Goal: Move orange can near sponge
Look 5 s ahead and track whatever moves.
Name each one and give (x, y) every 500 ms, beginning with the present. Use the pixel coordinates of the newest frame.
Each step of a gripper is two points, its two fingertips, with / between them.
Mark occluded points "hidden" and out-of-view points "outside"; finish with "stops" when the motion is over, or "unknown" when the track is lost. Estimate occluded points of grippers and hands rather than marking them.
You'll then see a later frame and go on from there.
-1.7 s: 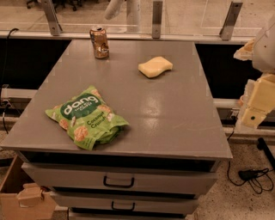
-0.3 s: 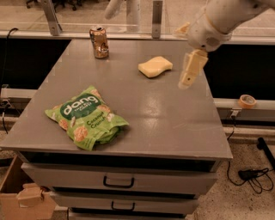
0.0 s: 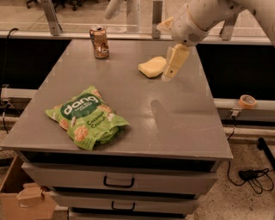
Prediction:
orange soda can: (99, 43) (99, 43) (99, 43) (99, 43) (99, 43) (99, 43) (99, 43) (99, 42) (101, 39) (104, 35) (107, 31)
robot gripper: (165, 79)/(157, 27) (160, 79)/(153, 28) (145, 73)/(143, 25) (125, 65)/(130, 20) (106, 57)/(116, 15) (92, 55)/(105, 21) (90, 53)/(100, 27) (89, 48)/(96, 32) (92, 43)/(97, 31) (95, 39)/(100, 27) (98, 34)/(104, 23)

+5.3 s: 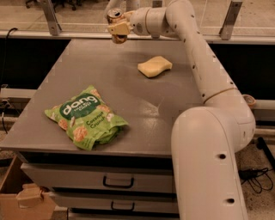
orange soda can: (117, 26) (140, 19) (169, 16) (180, 23) (189, 31) (186, 39) (181, 46) (175, 48) (173, 49) stops
robot gripper: (108, 29)/(114, 18) (130, 22)/(136, 11) (157, 18)/(163, 8) (169, 26)/(175, 14) (177, 33)/(183, 23) (174, 40)/(180, 31) (170, 46)/(175, 38) (165, 48)/(170, 39) (159, 50)/(167, 39) (157, 51)/(167, 37) (162, 47)/(173, 34)

